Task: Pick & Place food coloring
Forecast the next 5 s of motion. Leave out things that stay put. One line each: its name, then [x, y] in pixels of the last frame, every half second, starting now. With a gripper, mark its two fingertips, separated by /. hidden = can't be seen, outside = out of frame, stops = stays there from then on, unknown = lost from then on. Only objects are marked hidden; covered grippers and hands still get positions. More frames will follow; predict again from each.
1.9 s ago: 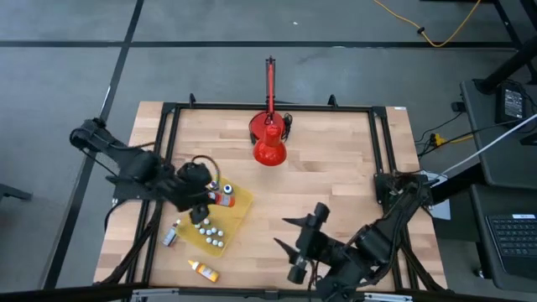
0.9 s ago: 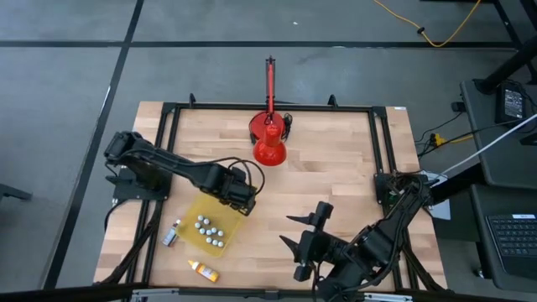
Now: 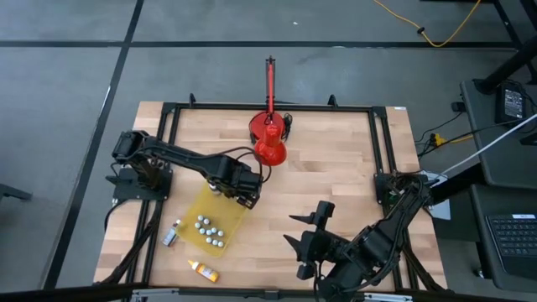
robot's left gripper: [233, 192]/[243, 198] [239, 187]/[249, 194] [225, 212]/[234, 215] [208, 254]/[217, 254] [211, 293]/[220, 293] [222, 293]/[229, 294] [190, 292]/[190, 300] [189, 267]/[185, 276] [199, 262]/[191, 274] stops
robot's right gripper: [285, 235]/[291, 217] [278, 235]/[284, 216] [275, 231]/[281, 213] [272, 229]/[277, 211] [273, 237]/[277, 218] [279, 249]/[279, 230] [268, 257]/[269, 237] stops

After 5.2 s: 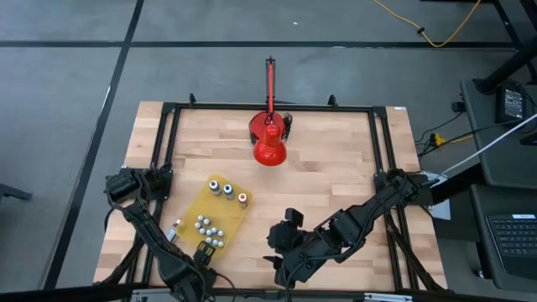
yellow food coloring bottle: hidden hidden hidden hidden hidden [237, 231] [237, 233] [237, 234] [239, 233] [240, 223] [235, 211]
robot's left gripper: [204, 265]/[197, 276] [207, 270]/[201, 280] [204, 273]/[201, 278] [191, 269]/[189, 275] [213, 252]/[213, 259] [234, 227]/[234, 234] [233, 229]/[233, 236] [232, 231]/[232, 237] [234, 226]/[233, 236] [226, 180]/[226, 194] [218, 165]/[214, 184]
robot's right gripper: [264, 258]/[268, 239] [264, 257]/[268, 239] [264, 256]/[268, 239] [263, 255]/[268, 237] [254, 239]/[260, 221] [252, 243]/[257, 224] [240, 240]/[245, 222] [238, 240]/[241, 228] [240, 239]/[244, 229] [250, 229]/[256, 219] [236, 216]/[243, 206]

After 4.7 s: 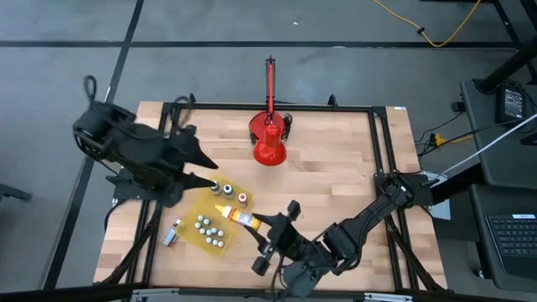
yellow food coloring bottle: [240, 217] [231, 206] [227, 202] [226, 199] [226, 199] [227, 196] [225, 188] hidden hidden hidden hidden
robot's left gripper: [219, 170]/[217, 185] [218, 167]/[211, 189] [215, 174]/[206, 198] [223, 181]/[214, 204] [223, 184]/[215, 203] [220, 186]/[216, 196] [220, 183]/[222, 192] [210, 196]/[215, 202] [211, 194]/[216, 199] [210, 197]/[215, 202] [212, 196]/[220, 203]
robot's right gripper: [247, 225]/[253, 215] [234, 215]/[241, 204] [232, 210]/[239, 199] [231, 207]/[238, 196] [231, 207]/[238, 196] [230, 212]/[240, 196] [272, 233]/[286, 218] [278, 244]/[291, 228] stops

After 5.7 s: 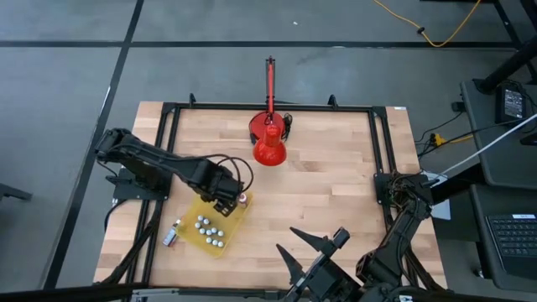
robot's left gripper: [210, 195]/[221, 204] [184, 205]/[195, 216] [166, 221]/[178, 231] [160, 233]/[174, 242] [164, 236]/[177, 244] [168, 233]/[179, 242] [172, 228]/[183, 237] [173, 226]/[182, 233] [174, 235]/[178, 239] [172, 259]/[175, 264] [198, 262]/[201, 268]
robot's right gripper: [277, 244]/[290, 228] [270, 246]/[282, 229] [266, 249]/[277, 231] [265, 250]/[276, 233] [265, 250]/[276, 233] [265, 251]/[276, 233] [256, 251]/[265, 233] [252, 254]/[260, 235] stops

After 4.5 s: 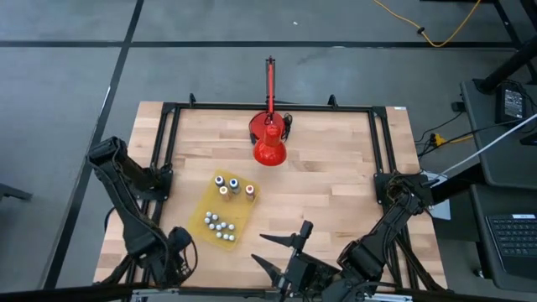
pink food coloring bottle: hidden hidden hidden [233, 238] [236, 238] [236, 240] [236, 245] [236, 249] [230, 244] stops
robot's left gripper: [172, 259]/[175, 264] [198, 262]/[201, 268] [226, 231]/[227, 238] [238, 230]/[238, 240] [242, 229]/[242, 238] [243, 226]/[244, 238] [237, 222]/[235, 244] [227, 232]/[221, 250] [229, 226]/[222, 242] [232, 231]/[225, 246] [233, 231]/[229, 240]
robot's right gripper: [252, 255]/[260, 236] [252, 255]/[260, 236] [246, 277]/[250, 256] [235, 258]/[241, 238] [232, 255]/[238, 235] [233, 248]/[236, 240] [234, 252]/[236, 244] [235, 257]/[237, 249] [231, 253]/[233, 246] stops

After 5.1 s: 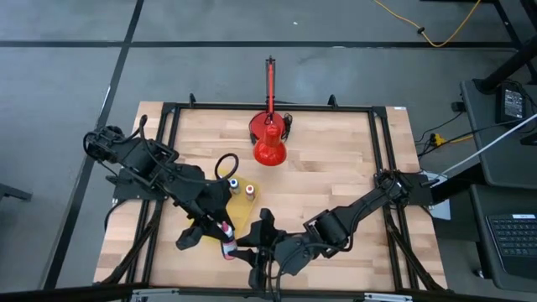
pink food coloring bottle: [227, 242] [216, 227] hidden hidden hidden hidden hidden hidden [236, 195] stops
robot's left gripper: [233, 232]/[229, 240] [220, 220]/[220, 228] [215, 199]/[218, 205] [229, 196]/[234, 200] [232, 194]/[238, 197] [236, 190]/[241, 193] [238, 190]/[248, 197] [233, 179]/[246, 190] [209, 160]/[216, 177] [194, 144]/[201, 165] [202, 177]/[204, 197]
robot's right gripper: [229, 252]/[231, 245] [232, 260]/[235, 243] [255, 234]/[263, 216] [282, 235]/[290, 218] [285, 240]/[293, 222] [285, 239]/[293, 222] [285, 239]/[293, 221] [284, 239]/[292, 221] [286, 238]/[296, 221] [282, 238]/[293, 223] [265, 265]/[272, 251]

